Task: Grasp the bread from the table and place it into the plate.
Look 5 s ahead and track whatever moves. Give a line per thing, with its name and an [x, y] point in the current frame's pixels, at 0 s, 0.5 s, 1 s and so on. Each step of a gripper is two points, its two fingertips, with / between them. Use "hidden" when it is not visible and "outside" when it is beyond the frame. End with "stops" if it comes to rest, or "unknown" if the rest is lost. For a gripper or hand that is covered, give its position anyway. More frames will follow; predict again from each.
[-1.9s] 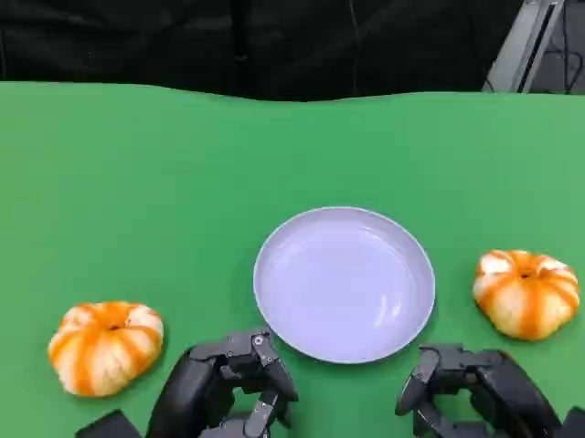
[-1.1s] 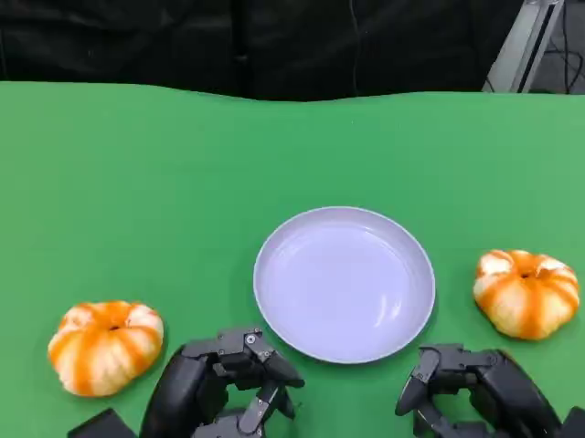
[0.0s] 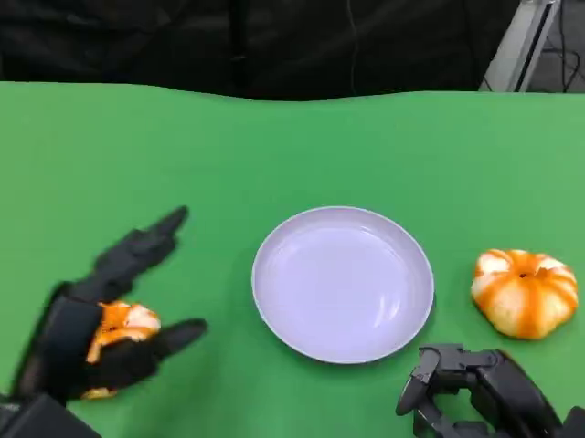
orange striped bread roll: [105, 348] [105, 348] [105, 348] [102, 345] [100, 343] [97, 342] [96, 339] [96, 335] [106, 333] [143, 316] [206, 278]
left gripper: [207, 325]/[187, 210] [154, 361]/[152, 255] [128, 381]/[135, 297] [120, 380]/[131, 300] [114, 380]/[128, 302] [112, 377]/[129, 303] [114, 371]/[127, 307] [116, 365]/[124, 306] [128, 365]/[134, 308] [167, 353]/[169, 295] [223, 321]/[230, 261]

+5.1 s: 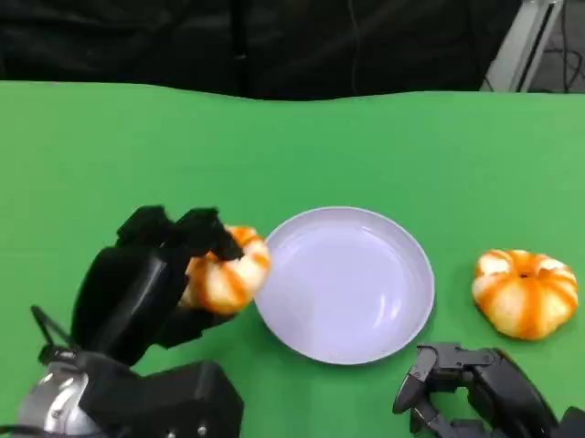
orange striped bread roll: [218, 271] [272, 264] [315, 265] [343, 278] [348, 302] [347, 312] stops
left gripper: [234, 315]/[242, 255] [284, 306]/[296, 248] [321, 302]/[341, 251] [339, 303]/[372, 267] [349, 311]/[376, 243] [322, 318]/[346, 221] [270, 323]/[299, 207] [228, 337]/[260, 205] [225, 387]/[255, 255] [230, 427]/[255, 303] [242, 399]/[277, 347]
right gripper: [415, 406]/[395, 412] [408, 409]/[387, 414] [403, 411]/[382, 417] stops

